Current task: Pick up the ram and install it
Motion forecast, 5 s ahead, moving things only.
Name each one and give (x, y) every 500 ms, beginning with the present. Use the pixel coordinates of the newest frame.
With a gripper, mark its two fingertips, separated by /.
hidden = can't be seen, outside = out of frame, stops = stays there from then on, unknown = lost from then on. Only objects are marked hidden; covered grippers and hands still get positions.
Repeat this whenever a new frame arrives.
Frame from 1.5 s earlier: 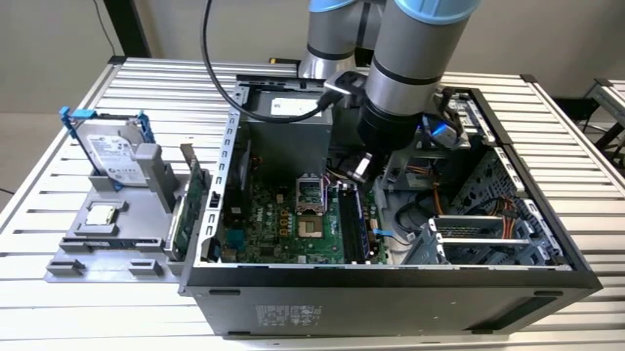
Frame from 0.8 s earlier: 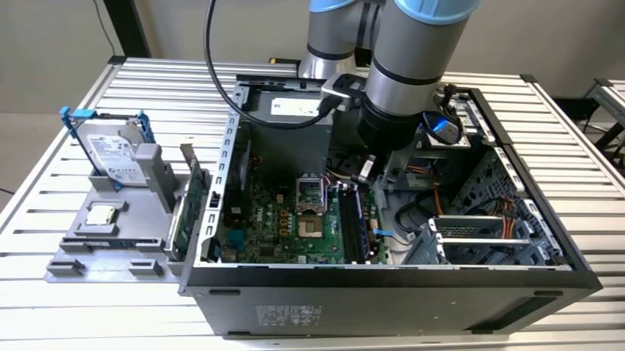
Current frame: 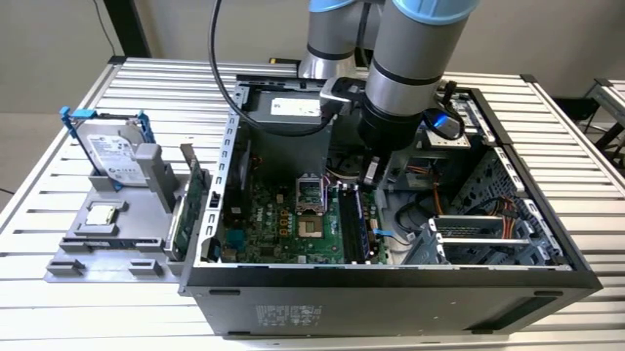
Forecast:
gripper: (365, 189)/(365, 189) (366, 189)/(366, 189) (366, 190)/(366, 190) (365, 190)/(365, 190) (365, 190)/(365, 190) (366, 194)/(366, 194) (365, 195)/(365, 195) (365, 196)/(365, 196) (366, 199)/(366, 199) (366, 204)/(366, 204) (366, 206)/(366, 206)

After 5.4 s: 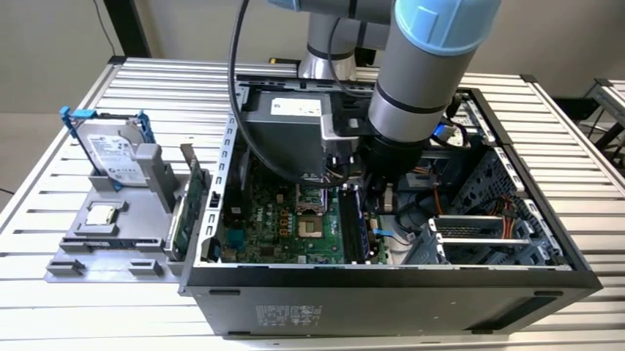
gripper: (366, 208)/(366, 208) (365, 212)/(365, 212) (364, 213)/(364, 213) (363, 216)/(363, 216) (362, 218)/(362, 218) (363, 217)/(363, 217) (365, 210)/(365, 210) (368, 201)/(368, 201) (371, 192)/(371, 192) (375, 182)/(375, 182) (378, 175)/(378, 175)

